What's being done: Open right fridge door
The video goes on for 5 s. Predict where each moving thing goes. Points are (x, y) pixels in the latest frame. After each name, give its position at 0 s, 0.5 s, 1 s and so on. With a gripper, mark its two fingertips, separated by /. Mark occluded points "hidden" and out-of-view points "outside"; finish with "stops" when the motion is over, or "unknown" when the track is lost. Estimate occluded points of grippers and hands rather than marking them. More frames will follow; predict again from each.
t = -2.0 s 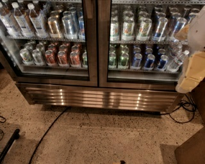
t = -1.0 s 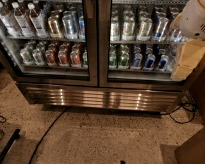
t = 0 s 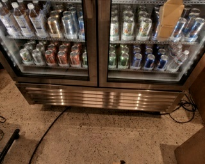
robot gripper with yellow fingers: (161, 39)/(159, 0) (161, 39)/(163, 0) (168, 37)/(173, 0) (166, 36)/(171, 0) (162, 32)/(167, 0) (156, 26)/(160, 0) (143, 16)/(147, 0) (139, 15)/(142, 0) (134, 14)/(137, 0) (129, 12)/(132, 0) (123, 12)/(126, 0)

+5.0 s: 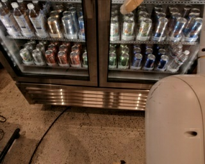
robot gripper with yellow fingers: (123, 12)/(126, 0) (115, 15)/(117, 0) (111, 25)/(113, 0) (111, 26)/(112, 0) (111, 27)/(112, 0) (111, 29)/(111, 0) (110, 30)/(111, 0) (110, 31)/(110, 1) (110, 34)/(109, 2) (105, 38)/(108, 4) (105, 38)/(109, 3)

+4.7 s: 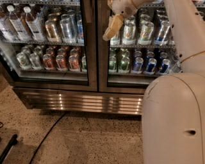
robot gripper with yellow fingers: (105, 38)/(108, 4) (105, 38)/(109, 3) (103, 34)/(107, 3) (101, 28)/(103, 4) (99, 22)/(100, 5) (99, 17)/(99, 6) (100, 16)/(99, 8) (100, 14)/(99, 9) stops

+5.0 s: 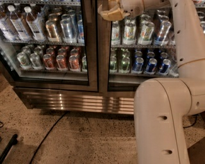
robot gripper with yellow fingers: (101, 13)/(99, 9) (101, 13)/(100, 9) (102, 13)/(100, 9) (101, 14)/(100, 10) (101, 14)/(100, 10) (102, 14)/(100, 10) (102, 14)/(101, 10) (102, 14)/(101, 10) (102, 24)/(100, 10) (107, 32)/(107, 4) (114, 37)/(116, 5)

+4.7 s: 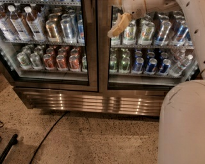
steel-framed glass fridge door: (151, 47) (151, 48) (151, 48) (151, 49) (151, 49) (151, 50) (151, 51) stops
robot gripper with yellow fingers: (109, 35)/(109, 3) (117, 39)/(119, 6) (124, 43)/(129, 9) (128, 50)/(135, 13) (127, 63)/(133, 22) (125, 73)/(131, 31) (123, 83)/(128, 39) (123, 89)/(129, 44) (127, 88)/(136, 41) (130, 88)/(140, 39) (130, 90)/(140, 41)

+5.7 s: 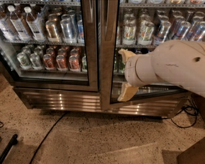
robot gripper with yellow fingers: (119, 100)/(120, 52) (113, 106)/(108, 60) (111, 108)/(104, 63) (98, 117)/(83, 76) (93, 120)/(74, 82) (97, 122)/(80, 81) (108, 127)/(97, 82) (116, 130)/(107, 82) (115, 129)/(107, 81) (115, 135)/(108, 85) (115, 140)/(109, 88)

